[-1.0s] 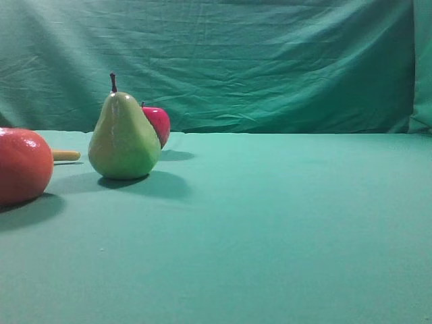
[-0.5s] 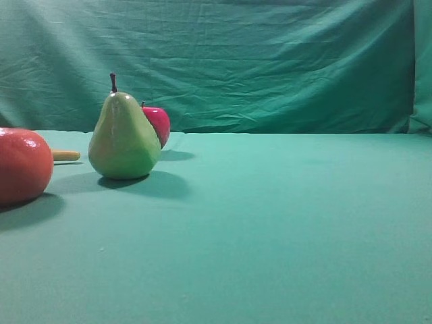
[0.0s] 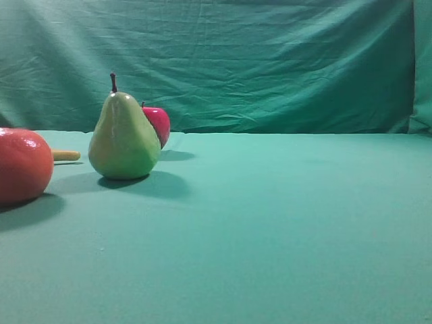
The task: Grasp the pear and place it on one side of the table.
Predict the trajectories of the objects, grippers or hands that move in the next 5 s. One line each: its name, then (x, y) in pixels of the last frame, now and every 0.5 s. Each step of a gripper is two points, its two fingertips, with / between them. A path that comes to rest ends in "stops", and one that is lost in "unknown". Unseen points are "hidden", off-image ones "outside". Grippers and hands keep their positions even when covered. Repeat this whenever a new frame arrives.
green pear: (124, 137) (124, 137) (124, 137) (124, 137) (124, 137) (143, 116) (175, 81) (289, 54) (427, 119) (420, 140) (420, 140)
black robot gripper: outside outside outside outside (116, 42)/(199, 42) (132, 49)/(205, 47) (159, 60)/(216, 56) (272, 58)/(312, 54) (413, 124)/(431, 121) (392, 141)/(431, 138) outside

